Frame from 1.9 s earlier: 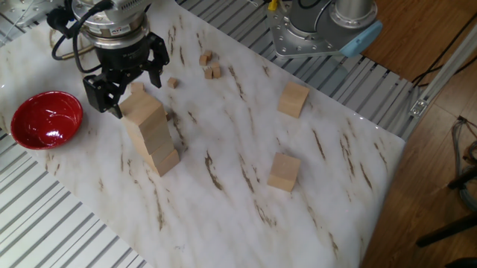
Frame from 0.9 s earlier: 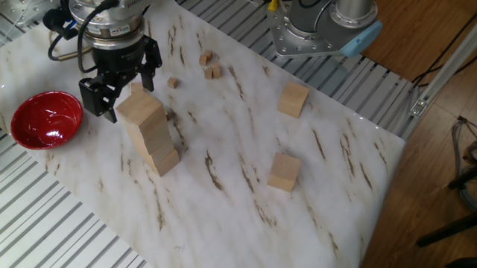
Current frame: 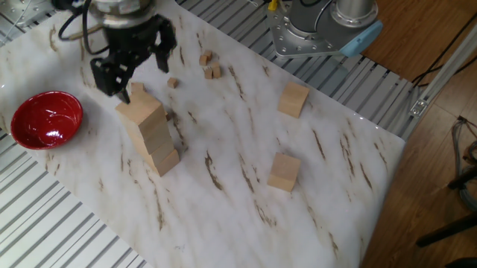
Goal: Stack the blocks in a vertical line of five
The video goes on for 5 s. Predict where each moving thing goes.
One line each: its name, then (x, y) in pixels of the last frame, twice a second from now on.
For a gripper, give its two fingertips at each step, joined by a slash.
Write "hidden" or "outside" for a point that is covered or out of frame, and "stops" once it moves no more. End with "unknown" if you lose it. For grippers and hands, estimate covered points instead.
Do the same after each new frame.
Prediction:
gripper: (163, 69)/(127, 98) (191, 70)/(151, 96) (231, 99)/(185, 121) (265, 140)/(217, 154) (283, 172)/(236, 177) (288, 182)/(244, 181) (287, 177)/(246, 176) (292, 164)/(252, 169) (298, 162)/(258, 170) (306, 167)/(265, 170) (309, 168)/(271, 166)

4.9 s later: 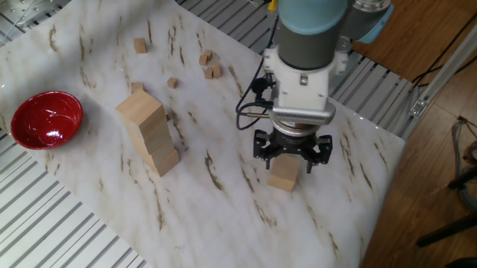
large wooden cube: (284, 172) (284, 172) (284, 172) (284, 172) (284, 172) (284, 172) (284, 172) (282, 172) (281, 171) (285, 163) (292, 145)
gripper: (309, 168)/(271, 165) (305, 171)/(266, 166) (305, 175)/(265, 169) (304, 176)/(265, 171) (304, 174)/(266, 168) (304, 174)/(268, 168) (300, 176)/(269, 170) (294, 178)/(270, 173) (293, 176)/(270, 171) (299, 164)/(275, 160) (308, 147)/(283, 144)

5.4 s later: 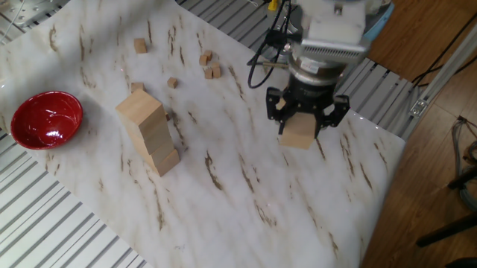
large wooden cube: (298, 130) (293, 126) (295, 132) (296, 134) (291, 133) (268, 123) (216, 109) (205, 105) (196, 104) (190, 108) (183, 112)
gripper: (312, 134)/(286, 131) (306, 128)/(281, 124) (306, 138)/(284, 132) (309, 140)/(287, 135) (305, 140)/(283, 135) (275, 125)/(252, 121) (226, 112)/(203, 111) (212, 105)/(188, 105) (209, 111)/(186, 108) (201, 118)/(178, 114) (194, 118)/(171, 114)

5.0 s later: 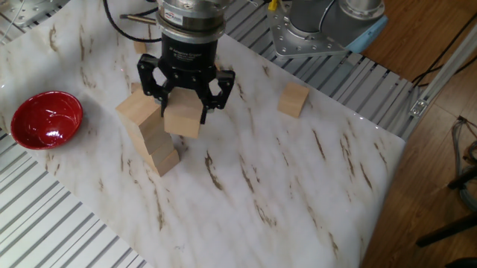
large wooden cube: (183, 112) (167, 100) (152, 88) (145, 85) (137, 83) (134, 82) (143, 84) (143, 85) (141, 86) stops
gripper: (196, 118)/(173, 114) (185, 109)/(160, 105) (166, 90)/(138, 91) (142, 80)/(115, 87) (134, 74)/(110, 86) (147, 75)/(125, 89) (159, 79)/(136, 94) stops

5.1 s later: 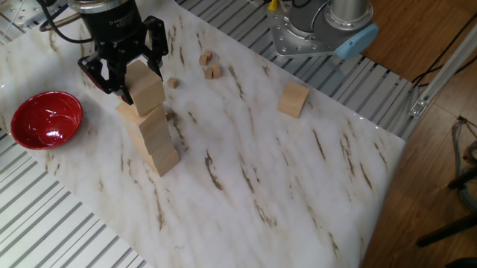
gripper: (156, 82)/(135, 97) (157, 84)/(136, 99) (157, 86)/(136, 101) (155, 82)/(133, 98) (156, 80)/(130, 99) (157, 79)/(129, 100) (158, 75)/(123, 101) (155, 69)/(117, 97) (152, 55)/(111, 84) (152, 50)/(107, 80) (150, 49)/(103, 78)

